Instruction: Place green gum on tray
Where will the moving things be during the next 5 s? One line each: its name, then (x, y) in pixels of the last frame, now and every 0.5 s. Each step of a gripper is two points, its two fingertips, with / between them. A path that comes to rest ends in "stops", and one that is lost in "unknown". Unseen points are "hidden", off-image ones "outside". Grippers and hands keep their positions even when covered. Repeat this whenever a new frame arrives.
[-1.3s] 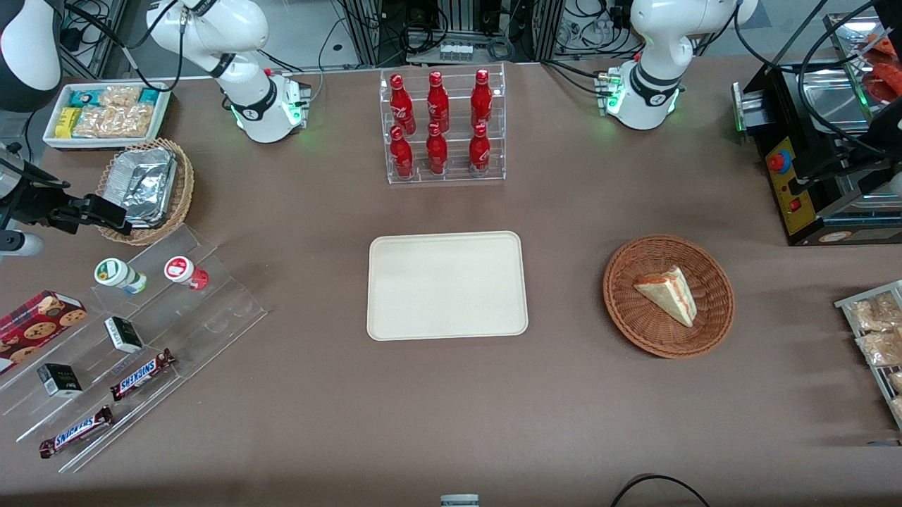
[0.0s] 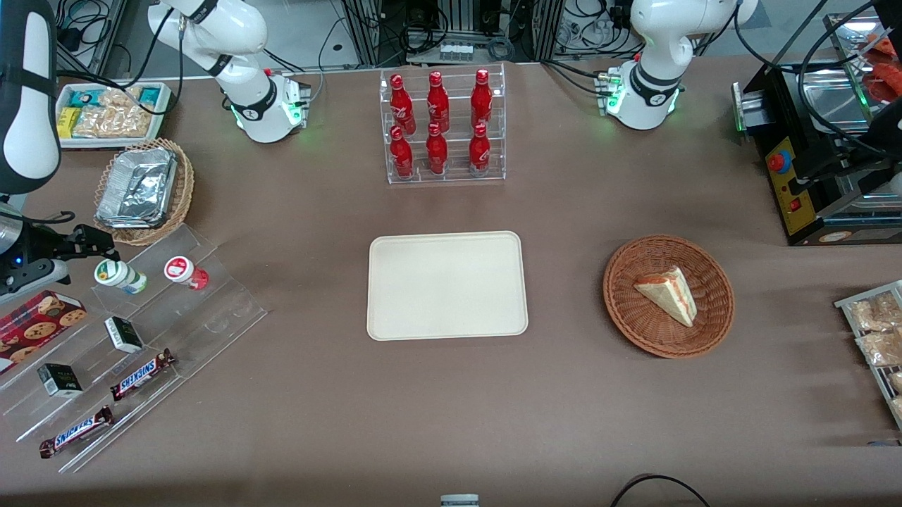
green and white gum bottle: (120, 276) (120, 276) (120, 276) (120, 276) (120, 276) (108, 269) (123, 260) (224, 244) (324, 228) hidden hidden
gripper: (72, 279)/(117, 259) (75, 289)/(118, 265) (85, 285)/(126, 262) (93, 284)/(132, 261) (102, 282)/(133, 263) (104, 280)/(129, 266) (80, 265)/(107, 248) (173, 251)/(202, 237) (306, 223)/(334, 215) (415, 234)/(441, 230) (446, 245)/(469, 242)

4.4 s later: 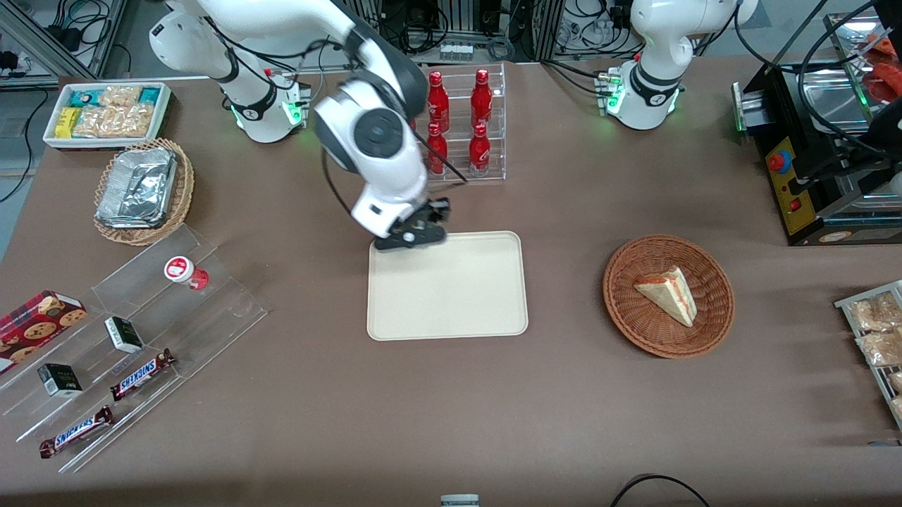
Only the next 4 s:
gripper: (405, 230)/(431, 226) (444, 244)/(467, 240) (449, 250)/(472, 246) (446, 252)/(468, 249) (441, 254)/(471, 249) (410, 247)/(450, 244) (285, 228)/(332, 229) (153, 228)/(201, 230) (92, 229)/(140, 234)

